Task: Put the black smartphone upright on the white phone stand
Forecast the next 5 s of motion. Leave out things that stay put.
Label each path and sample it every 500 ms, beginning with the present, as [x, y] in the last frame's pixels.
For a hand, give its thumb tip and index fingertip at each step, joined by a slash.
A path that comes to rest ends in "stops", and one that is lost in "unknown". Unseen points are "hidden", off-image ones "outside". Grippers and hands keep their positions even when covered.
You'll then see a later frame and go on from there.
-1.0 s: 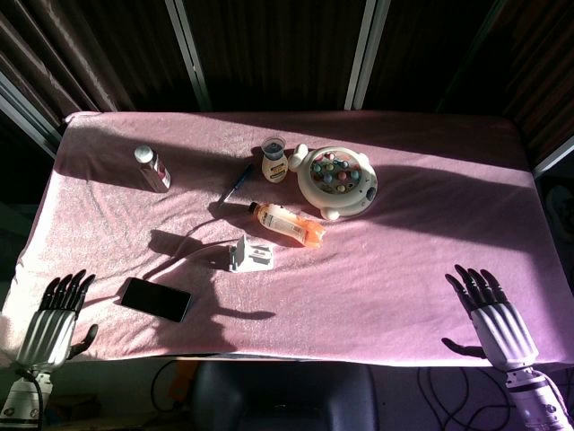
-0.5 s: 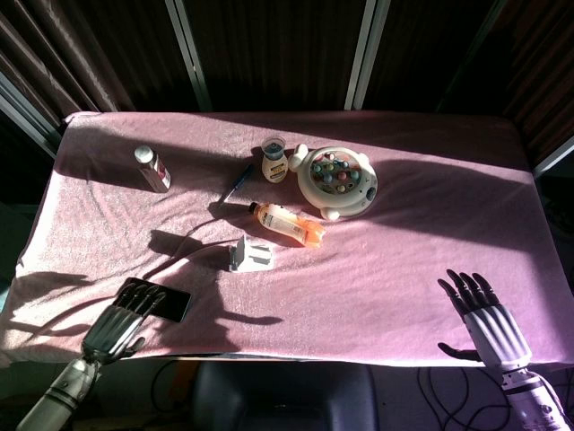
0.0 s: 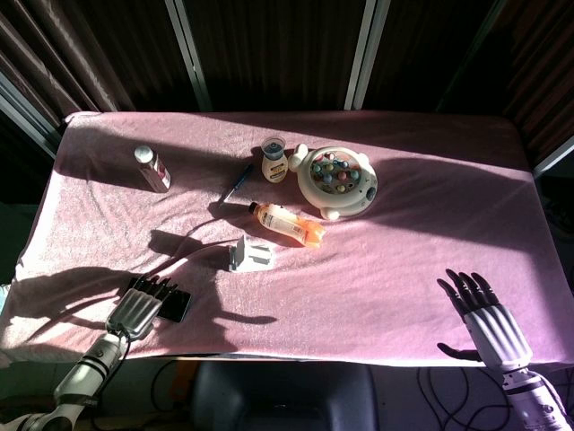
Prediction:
black smartphone: [156, 300] [155, 300] [155, 296] [158, 285] [167, 256] [192, 233] [217, 241] [229, 243] [233, 246] [235, 248] [238, 249]
left robot hand: [152, 325]/[177, 285] [153, 319]/[176, 286] [155, 313]/[174, 282] [162, 302]/[175, 268] [168, 273]/[171, 241] [193, 249]/[196, 215] [218, 256]/[222, 221] [230, 258]/[232, 224] [234, 262]/[237, 227] stops

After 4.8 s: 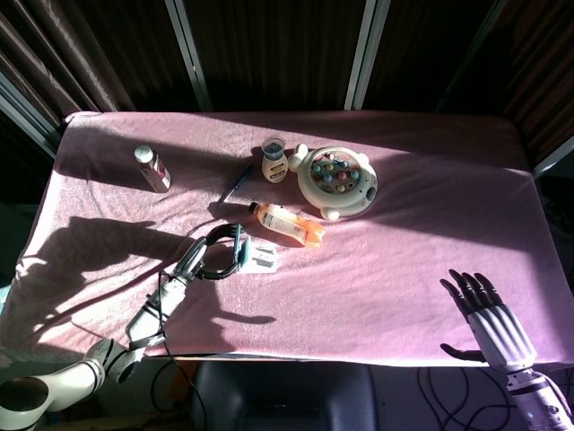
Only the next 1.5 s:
left robot hand: [237, 265]/[240, 230] [239, 264]/[239, 222] [237, 263]/[235, 215] [222, 261]/[221, 211]

